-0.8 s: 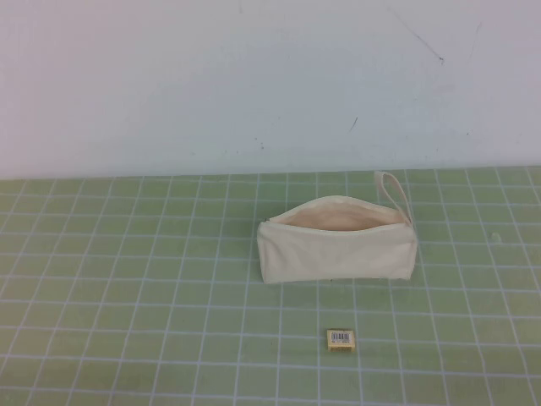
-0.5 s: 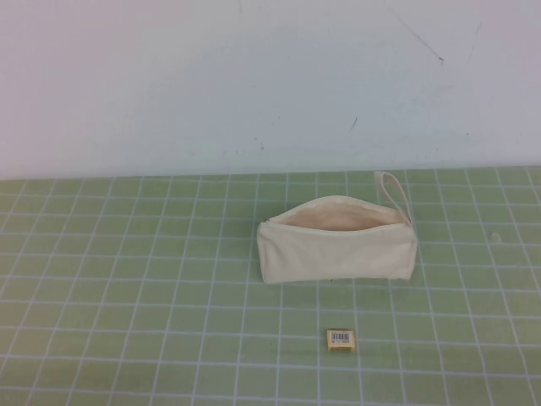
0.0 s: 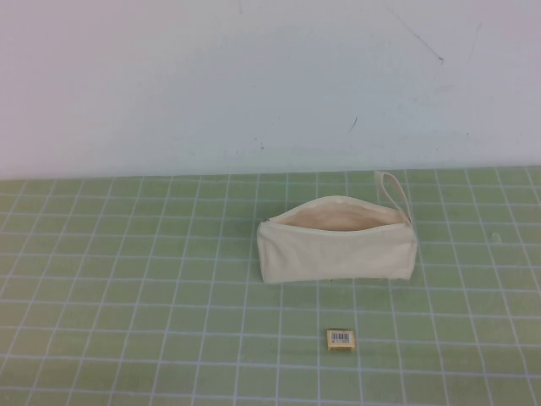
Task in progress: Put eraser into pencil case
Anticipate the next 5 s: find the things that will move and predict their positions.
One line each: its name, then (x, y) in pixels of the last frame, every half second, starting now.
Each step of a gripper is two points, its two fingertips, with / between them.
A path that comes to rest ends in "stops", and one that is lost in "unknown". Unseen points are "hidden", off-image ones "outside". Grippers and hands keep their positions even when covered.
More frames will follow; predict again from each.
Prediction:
small yellow eraser with barcode: (341, 340) (341, 340) (341, 340) (341, 340) (341, 340) (341, 340) (341, 340) (341, 340) (341, 338) (324, 259) hidden
robot's right gripper: outside outside outside outside outside (412, 311)/(412, 311) (358, 341)/(356, 328) (344, 350)/(342, 321) (342, 349)/(341, 325) (330, 286)/(331, 271) (331, 191)/(335, 175)

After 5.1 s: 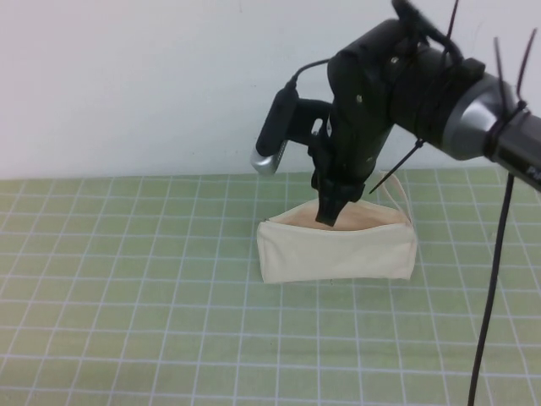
robot's right gripper: (332, 197)/(337, 182) (336, 212)/(345, 193) (346, 150)/(347, 149) (414, 131)/(414, 131) outside outside outside outside outside stops

